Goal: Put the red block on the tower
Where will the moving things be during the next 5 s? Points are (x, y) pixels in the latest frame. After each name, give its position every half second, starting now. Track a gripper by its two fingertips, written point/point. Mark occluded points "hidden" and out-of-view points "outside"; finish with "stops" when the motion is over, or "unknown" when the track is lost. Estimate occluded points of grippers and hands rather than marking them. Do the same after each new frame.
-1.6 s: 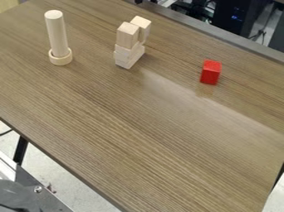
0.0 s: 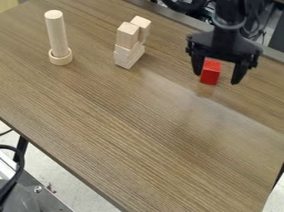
red block: (211, 73) (211, 73) (211, 73) (211, 73) (208, 69) (200, 62) (182, 28) (169, 12) (156, 1) (138, 1) (127, 1)
black robot gripper: (198, 75)/(234, 84) (197, 75)/(232, 81) (195, 74)/(228, 80) (190, 75)/(223, 80) (189, 77)/(219, 82) (186, 71)/(211, 74) (170, 39)/(196, 42) (157, 21)/(183, 25) (144, 6)/(168, 10) (126, 2)/(150, 6) (115, 4)/(138, 8)

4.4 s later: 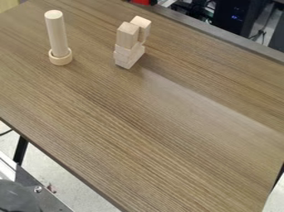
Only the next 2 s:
red block: (141, 0) (129, 1) (126, 3) (125, 7) (124, 12)
black robot gripper: (128, 1)/(152, 5) (117, 4)/(140, 8) (114, 12)/(137, 16) (113, 17)/(136, 21) (113, 22)/(135, 26)

